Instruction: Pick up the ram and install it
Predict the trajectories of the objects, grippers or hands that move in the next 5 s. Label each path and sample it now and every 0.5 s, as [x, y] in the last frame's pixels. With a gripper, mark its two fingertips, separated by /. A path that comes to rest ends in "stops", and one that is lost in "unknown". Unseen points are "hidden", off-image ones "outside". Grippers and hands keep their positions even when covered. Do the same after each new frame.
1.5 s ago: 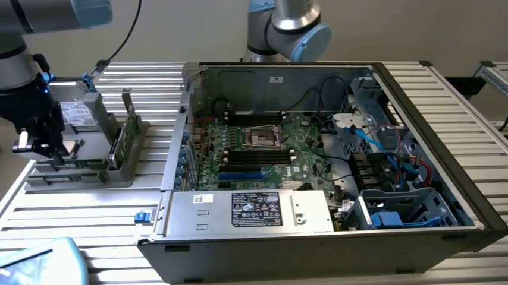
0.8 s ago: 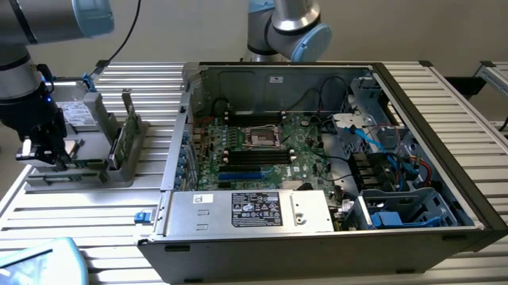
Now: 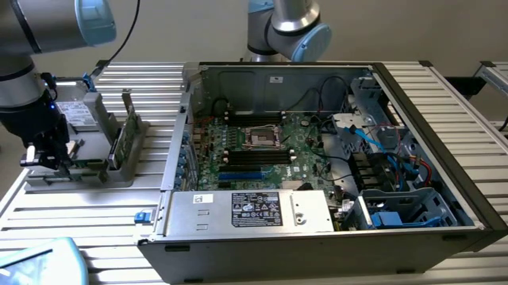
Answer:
gripper: [66, 167]/[63, 175] [69, 169]/[66, 177] [71, 172]/[69, 180] [73, 173]/[70, 181] [74, 174]/[71, 182] [75, 174]/[72, 182] stops

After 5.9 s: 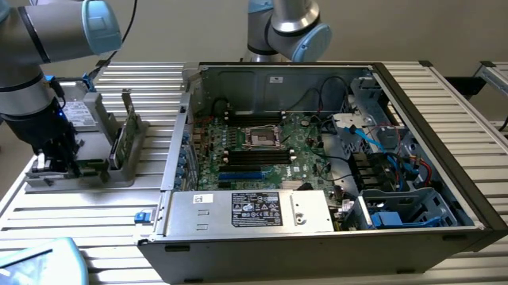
green RAM stick: [63, 174] [62, 173] [61, 171] [60, 170] [58, 168] [57, 166] [55, 164] [51, 159] [49, 154] [51, 149] [53, 145]
gripper: [73, 174]/[72, 176] [72, 172]/[71, 174] [71, 170]/[70, 172] [71, 168]/[70, 170] [70, 168]/[69, 170] [69, 166]/[68, 168] [67, 163]/[66, 165] [64, 159]/[63, 161] [61, 154]/[60, 156] [61, 148]/[60, 150] [64, 144]/[63, 146]

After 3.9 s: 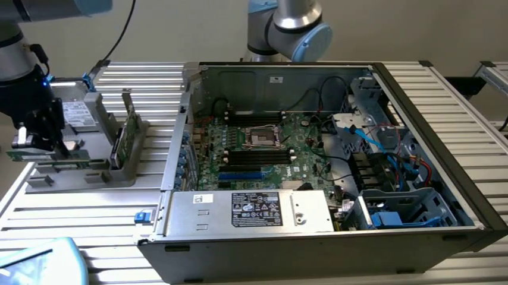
green RAM stick: [48, 155] [51, 150] [53, 146] [55, 141] [58, 135] [62, 127] [66, 119] [71, 111] [77, 103] [89, 97] [102, 92]
gripper: [61, 155]/[61, 157] [61, 150]/[60, 151] [63, 145]/[62, 147] [68, 140]/[67, 142] [73, 135]/[72, 137] [79, 129]/[79, 131] [85, 121]/[84, 123] [88, 111]/[87, 113] [93, 103]/[93, 104] [104, 96]/[104, 98] [117, 93]/[116, 95]

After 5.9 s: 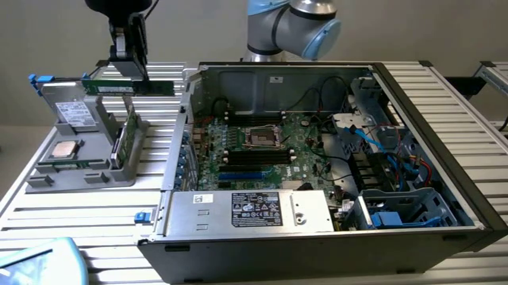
green RAM stick: [129, 87] [142, 85] [157, 82] [171, 79] [186, 76] [201, 74] [216, 72] [230, 73] [245, 75] [255, 80] [261, 84]
gripper: [145, 88]/[145, 90] [159, 86]/[159, 88] [173, 83]/[173, 85] [187, 80]/[187, 82] [201, 77]/[201, 78] [215, 73]/[216, 75] [230, 72]/[231, 74] [245, 72]/[245, 74] [259, 76]/[259, 77] [268, 80]/[269, 82] [273, 85]/[273, 86]

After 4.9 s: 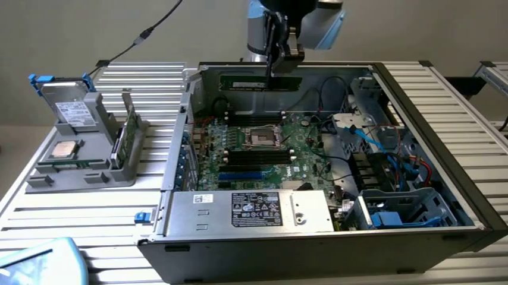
green RAM stick: [260, 83] [262, 87] [263, 91] [263, 96] [264, 100] [265, 103] [265, 106] [266, 108] [265, 112] [265, 115] [265, 119]
gripper: [272, 84]/[273, 86] [274, 88]/[274, 90] [274, 92]/[275, 94] [274, 96]/[274, 98] [274, 100]/[274, 102] [274, 103]/[274, 105] [276, 105]/[276, 107] [277, 107]/[277, 109] [276, 111]/[277, 113] [276, 115]/[276, 117] [275, 119]/[276, 120]

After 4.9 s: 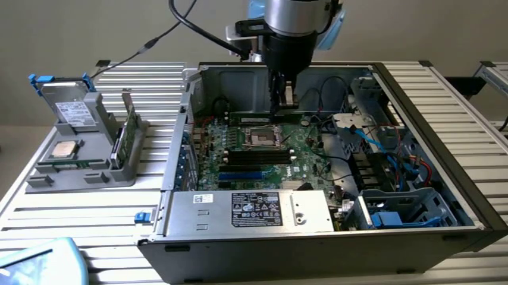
green RAM stick: [265, 119] [264, 122] [264, 125] [264, 128] [264, 131] [264, 131] [264, 131] [264, 132] [264, 134] [263, 138] [262, 140]
gripper: [276, 118]/[276, 120] [275, 122]/[276, 123] [275, 125]/[275, 127] [274, 128]/[275, 130] [274, 131]/[274, 133] [274, 131]/[274, 133] [274, 131]/[274, 133] [274, 131]/[274, 133] [273, 133]/[274, 135] [272, 137]/[272, 138] [271, 140]/[271, 141]

